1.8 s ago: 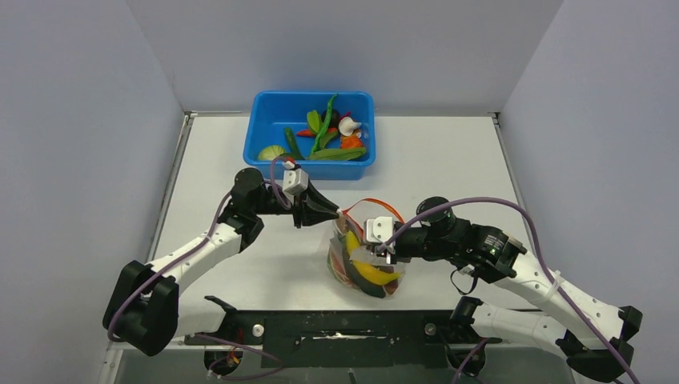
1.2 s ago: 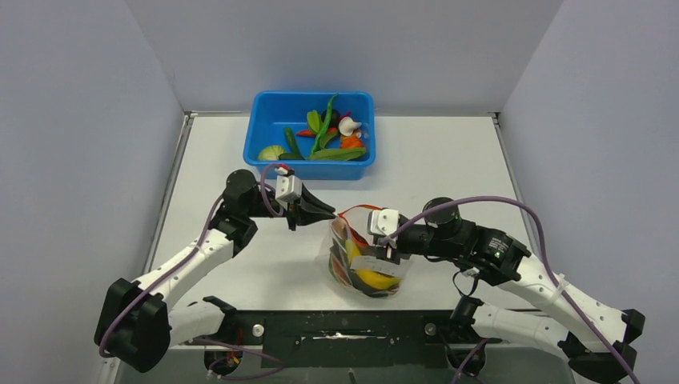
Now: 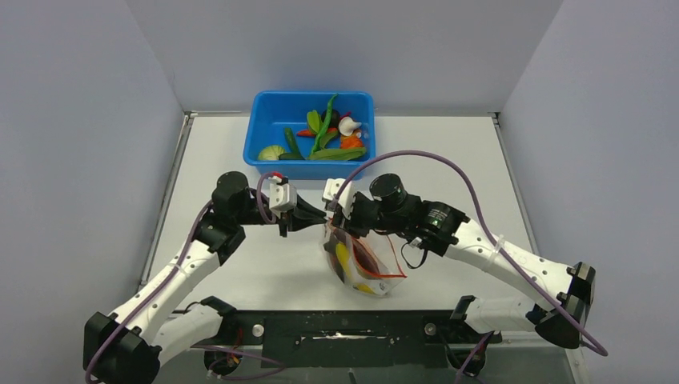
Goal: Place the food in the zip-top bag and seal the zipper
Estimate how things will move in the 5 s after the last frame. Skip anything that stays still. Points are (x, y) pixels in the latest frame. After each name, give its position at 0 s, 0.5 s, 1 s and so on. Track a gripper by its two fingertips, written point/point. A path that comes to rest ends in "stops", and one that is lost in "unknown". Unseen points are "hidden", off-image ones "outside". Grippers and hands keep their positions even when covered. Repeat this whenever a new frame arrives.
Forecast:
robot's left gripper: (327, 218)/(327, 218) (325, 219)/(325, 229) (328, 221)/(328, 231) (330, 230)/(330, 230) (328, 231)/(328, 231) (328, 231)/(328, 231) (327, 234)/(327, 234) (326, 232)/(326, 232) (325, 225)/(325, 235) (329, 217)/(329, 229) (333, 220)/(332, 227)
robot's right gripper: (332, 220)/(334, 213) (340, 223)/(340, 223) (339, 230)/(339, 230) (337, 231)/(337, 231) (331, 234)/(333, 225) (326, 231)/(326, 229) (330, 233)/(330, 231) (350, 231)/(350, 228) (349, 231)/(349, 229) (344, 229)/(344, 227) (340, 228)/(340, 225)

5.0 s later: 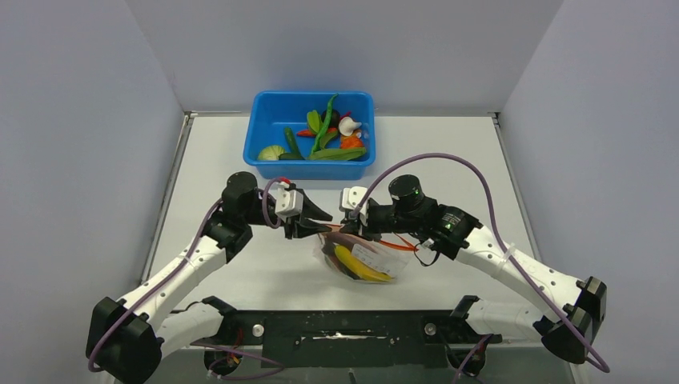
clear zip-top bag of toy food with orange zipper: (364, 254) (362, 253) (359, 251) (352, 249) (349, 246) (346, 245) (345, 245) (343, 245) (344, 243) (339, 241) (331, 260)
robot's left gripper: (333, 220)/(332, 227) (332, 224)/(332, 224) (328, 221)/(328, 221) (321, 216)/(321, 216) (317, 214)/(317, 214) (314, 212)/(314, 212) (312, 213)/(312, 213) (308, 212)/(308, 212) (306, 211)/(306, 211) (301, 209)/(301, 209) (291, 226)/(291, 226)
robot's right gripper: (340, 227)/(340, 225) (339, 228)/(339, 226) (341, 224)/(341, 222) (350, 225)/(350, 223) (360, 229)/(360, 227) (369, 230)/(370, 228) (379, 233)/(380, 231) (390, 234)/(391, 231) (397, 232)/(398, 230) (391, 232)/(391, 229) (383, 247)/(384, 244)

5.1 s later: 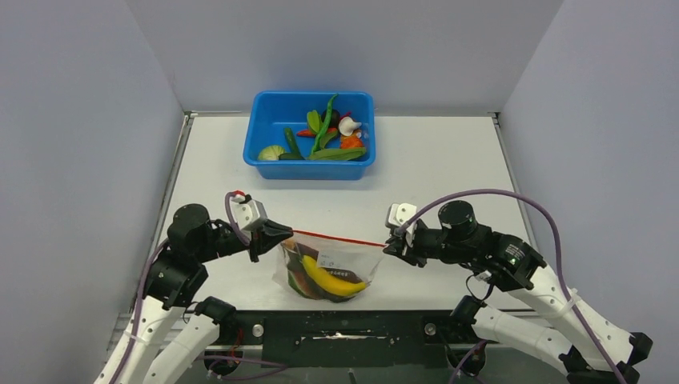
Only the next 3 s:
clear zip-top bag of toy food with orange zipper: (329, 265) (332, 254) (328, 249) (324, 245) (323, 244) stops
robot's left gripper: (293, 230)/(293, 230) (297, 218)/(297, 218) (289, 212)/(289, 212) (272, 214)/(283, 216) (254, 191)/(277, 192) (252, 179)/(273, 180) (254, 179)/(275, 180)
robot's right gripper: (384, 246)/(384, 244) (379, 223)/(390, 207) (374, 219)/(391, 196) (367, 221)/(389, 195) (367, 202)/(396, 187) (380, 185)/(412, 182) (389, 184)/(421, 184)

